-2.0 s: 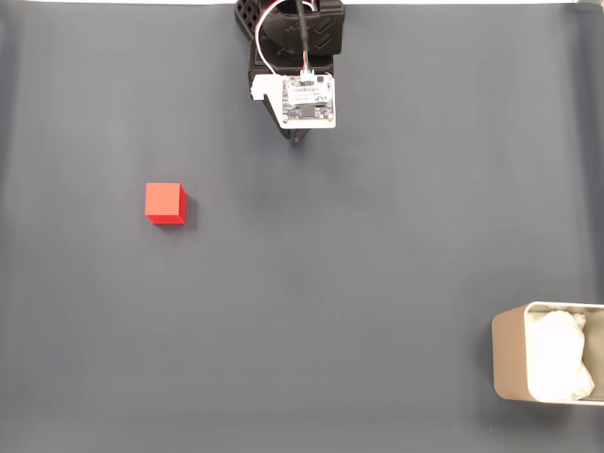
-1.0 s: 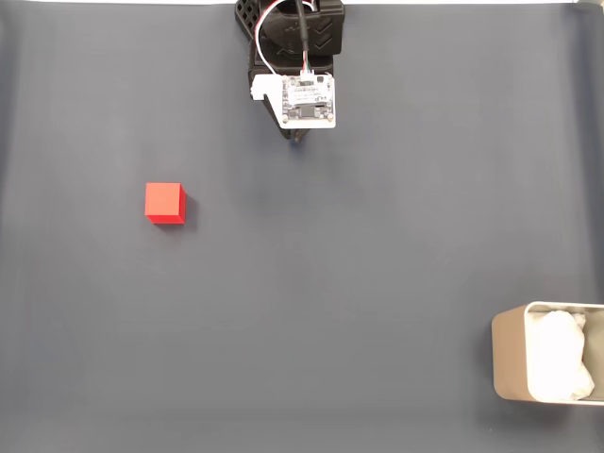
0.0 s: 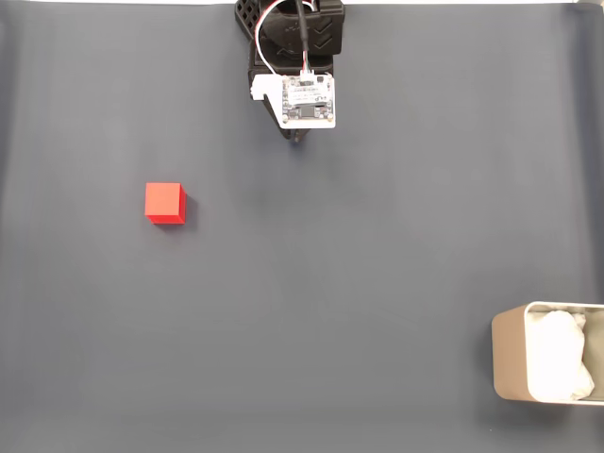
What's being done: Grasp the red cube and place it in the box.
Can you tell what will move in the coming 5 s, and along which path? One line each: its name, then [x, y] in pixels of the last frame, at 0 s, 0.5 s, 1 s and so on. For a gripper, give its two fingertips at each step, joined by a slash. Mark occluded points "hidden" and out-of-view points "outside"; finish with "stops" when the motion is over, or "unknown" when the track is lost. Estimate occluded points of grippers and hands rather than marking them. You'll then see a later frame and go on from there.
black robot gripper: [289, 138]/[297, 141] [287, 157]/[297, 159] [288, 181]/[299, 182] [263, 166]/[276, 169] [218, 152]/[244, 170] [172, 138]/[212, 171] [149, 150]/[201, 189] [132, 170]/[196, 212] [126, 178]/[197, 220] [129, 178]/[204, 219] [132, 181]/[210, 220]

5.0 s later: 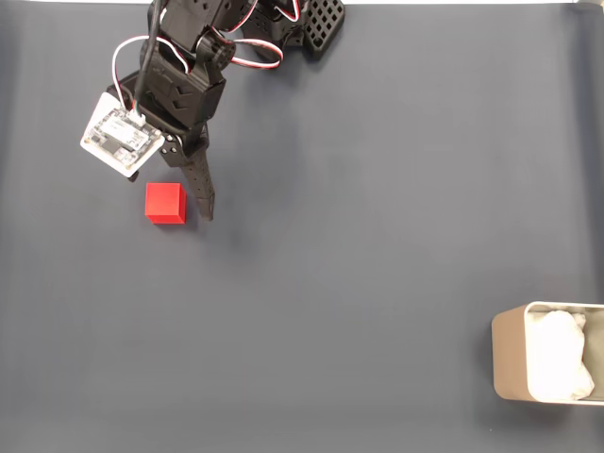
red cube: [165, 203] [165, 203] [170, 205] [171, 205] [172, 206] [175, 206] [177, 207] [176, 207] [203, 211] [249, 219] [311, 227]
black robot gripper: [132, 181]/[210, 220] [142, 190]/[221, 228] [149, 199]/[226, 237] [150, 199]/[229, 234] [151, 198]/[232, 231] [154, 197]/[238, 229] [157, 196]/[238, 228] [158, 197]/[213, 221] [183, 204]/[226, 221] [226, 215]/[274, 227] [285, 226]/[341, 235]

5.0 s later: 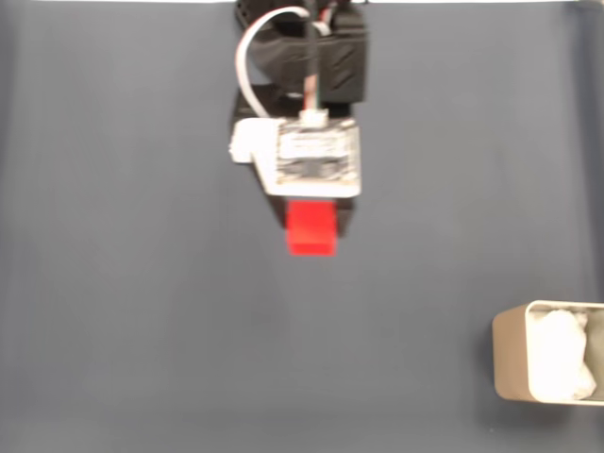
red cube: [311, 227] [444, 243] [556, 293] [600, 336] [600, 343] [599, 351] [598, 356] [586, 354] [550, 354] stops
black robot gripper: [285, 226]/[341, 235] [415, 252]/[471, 233] [525, 306]/[581, 273] [573, 350]/[602, 315] [573, 357]/[602, 323] [574, 364]/[602, 331] [573, 369]/[602, 337] [574, 368]/[602, 329] [583, 370]/[602, 307] [576, 369]/[596, 315] [537, 371]/[554, 360]

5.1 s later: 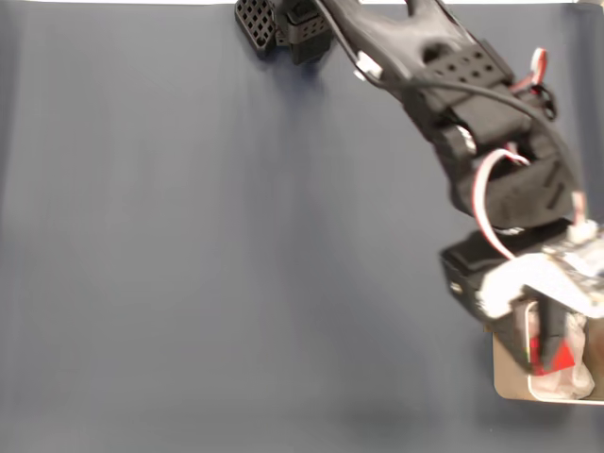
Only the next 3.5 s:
black robot gripper: [529, 371]/[545, 369] [357, 322]/[372, 321] [291, 244]/[304, 245] [282, 201]/[294, 203] [289, 174]/[299, 176] [291, 146]/[300, 149] [291, 138]/[300, 141] [291, 138]/[302, 141]

